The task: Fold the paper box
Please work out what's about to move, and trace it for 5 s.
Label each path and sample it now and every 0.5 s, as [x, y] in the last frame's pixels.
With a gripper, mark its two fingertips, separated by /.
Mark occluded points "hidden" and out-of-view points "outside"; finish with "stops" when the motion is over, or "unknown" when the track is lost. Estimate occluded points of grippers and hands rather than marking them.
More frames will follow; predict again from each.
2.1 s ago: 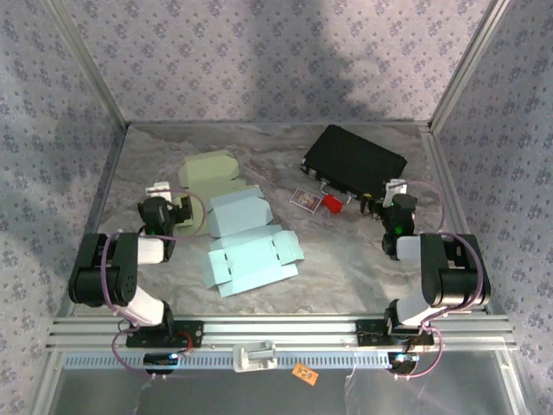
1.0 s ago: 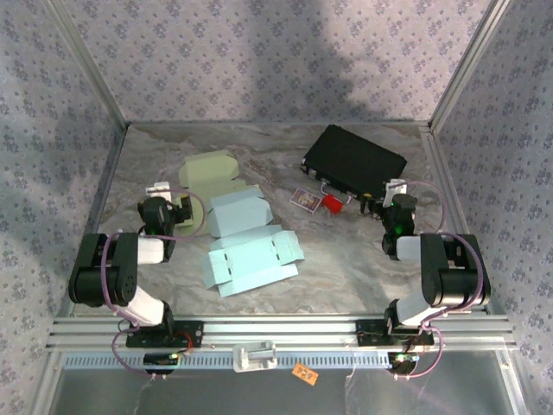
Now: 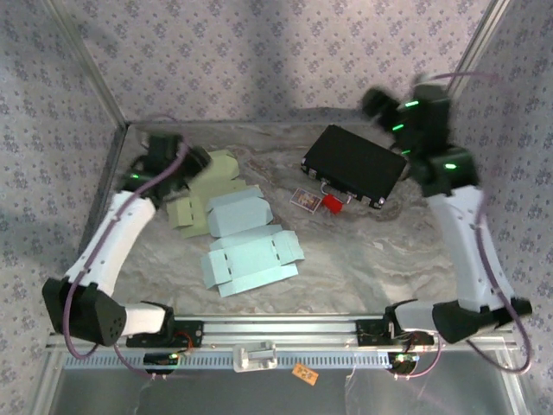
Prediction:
light blue paper box: [248, 243] [248, 243] [250, 241] [252, 240] [252, 239] [250, 236] [249, 229] [249, 217] [250, 205] [251, 197] [254, 194]
robot's left gripper: [188, 173]/[203, 158] [207, 257]/[217, 247] [213, 255]/[222, 245] [214, 254]/[222, 244] [215, 254]/[223, 245] [215, 254]/[223, 245] [215, 255]/[222, 246] [208, 249]/[222, 236] [201, 232]/[219, 232] [231, 225]/[249, 242] [230, 219]/[243, 231]
robot's right gripper: [371, 96]/[397, 112] [293, 246]/[313, 252] [300, 252]/[315, 266] [298, 243]/[307, 259] [293, 242]/[300, 256] [293, 242]/[297, 251] [293, 238]/[295, 242] [295, 236]/[295, 236] [291, 204]/[291, 204] [291, 189]/[291, 189] [293, 187]/[293, 187]

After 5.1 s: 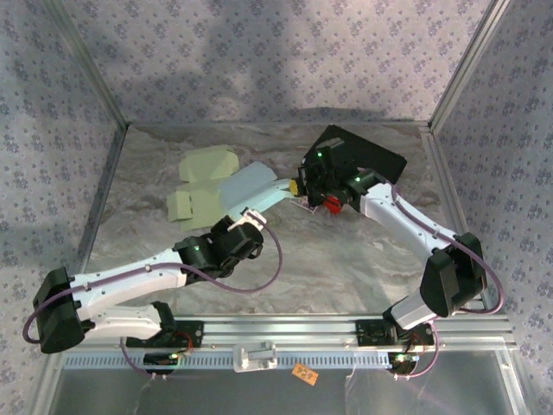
light blue paper box: [254, 194] [270, 187] [297, 180] [297, 204] [297, 228] [299, 230] [297, 231] [298, 230] [299, 229] [298, 228] [296, 222]
robot's left gripper: [232, 221]/[239, 227] [234, 200]/[234, 200] [246, 196]/[246, 196] [257, 215]/[257, 215] [259, 213]/[260, 213] [261, 213]/[261, 213] [261, 212]/[262, 212] [244, 189]/[263, 197] [247, 199]/[262, 191] [260, 209]/[274, 200] [266, 208]/[281, 198]
robot's right gripper: [292, 186]/[292, 187] [308, 119]/[313, 145] [370, 116]/[377, 143] [324, 181]/[335, 201] [290, 180]/[299, 198] [284, 186]/[289, 194] [285, 190]/[288, 194] [292, 192]/[292, 192] [296, 190]/[296, 190] stops

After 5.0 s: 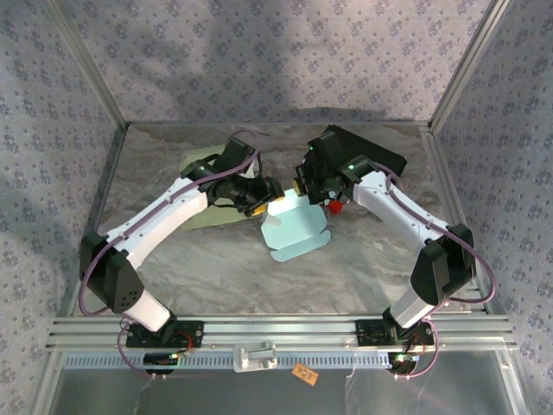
light blue paper box: [296, 222] [294, 219] [289, 216] [289, 218] [289, 221] [289, 225] [289, 226] [294, 232] [298, 238] stops
robot's left gripper: [266, 208]/[281, 198] [266, 209]/[277, 186] [273, 201]/[276, 174] [247, 187]/[250, 162] [239, 194]/[245, 169] [256, 183]/[269, 164] [268, 198]/[284, 182] [253, 201]/[269, 183] [223, 217]/[235, 206] [232, 237]/[238, 235] [240, 238]/[252, 241]
robot's right gripper: [297, 187]/[297, 187] [302, 184]/[302, 184] [301, 182]/[301, 182] [302, 183]/[302, 183] [302, 183]/[302, 183] [297, 191]/[297, 191] [297, 190]/[297, 190] [298, 195]/[298, 195] [292, 207]/[292, 207] stops

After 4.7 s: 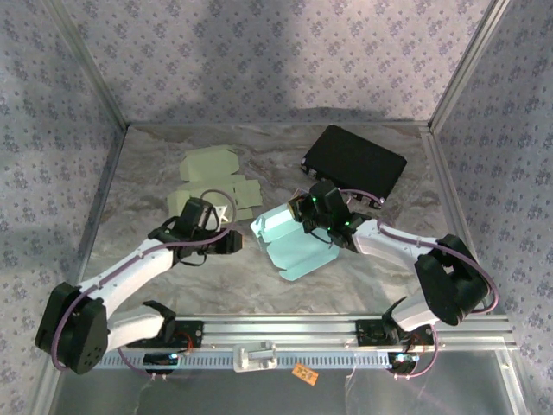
robot's left gripper: [232, 243]/[241, 242] [243, 233]/[255, 237] [248, 234]/[259, 238] [253, 232]/[263, 237] [254, 229]/[263, 233] [257, 229]/[267, 232] [260, 228]/[268, 231] [260, 227]/[269, 229] stops

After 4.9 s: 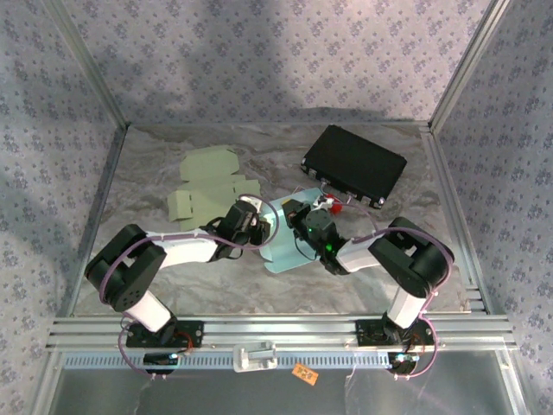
light blue paper box: [292, 230] [290, 229] [287, 219] [275, 200] [272, 204] [273, 206] [274, 207] [277, 203] [287, 184] [290, 178] [291, 178]
robot's left gripper: [259, 225]/[266, 227] [260, 223]/[263, 223] [253, 218]/[255, 218] [236, 193]/[238, 193] [232, 204]/[233, 203] [234, 202]/[235, 202] [235, 203]/[237, 202] [240, 200]/[241, 200] [257, 179]/[258, 179] [265, 172]/[266, 172] [266, 173]/[267, 173]
robot's right gripper: [284, 203]/[284, 203] [284, 202]/[284, 202] [285, 196]/[291, 209] [320, 134]/[331, 149] [277, 146]/[289, 156] [275, 151]/[287, 160] [266, 155]/[280, 164] [301, 160]/[313, 168] [329, 144]/[335, 147] [327, 146]/[334, 148] [318, 148]/[326, 148]

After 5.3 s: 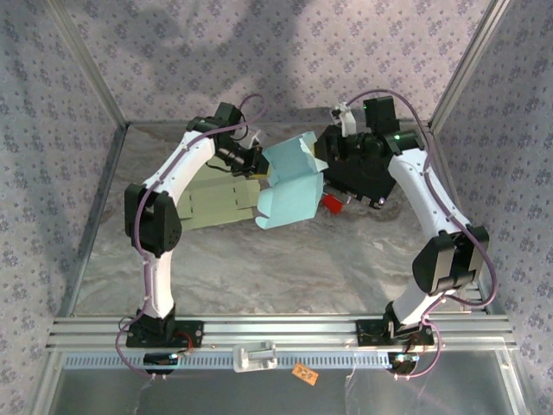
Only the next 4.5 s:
light blue paper box: [291, 180] [295, 183] [302, 185] [306, 186] [307, 183] [305, 186] [305, 186] [303, 187] [296, 205] [289, 225]
robot's left gripper: [268, 176]/[268, 175] [269, 180]/[270, 180] [270, 182]/[271, 181] [271, 182]/[272, 182] [272, 180]/[273, 179] [270, 183]/[271, 183] [270, 182]/[272, 182] [270, 182]/[271, 181] [267, 198]/[268, 197] [262, 225]/[263, 224]
robot's right gripper: [312, 150]/[321, 149] [309, 156]/[318, 153] [319, 152]/[320, 151] [321, 155]/[325, 153] [323, 150]/[324, 149] [319, 158]/[326, 155] [324, 159]/[325, 159] [324, 161]/[324, 161] [319, 182]/[320, 181] [311, 210]/[313, 209]

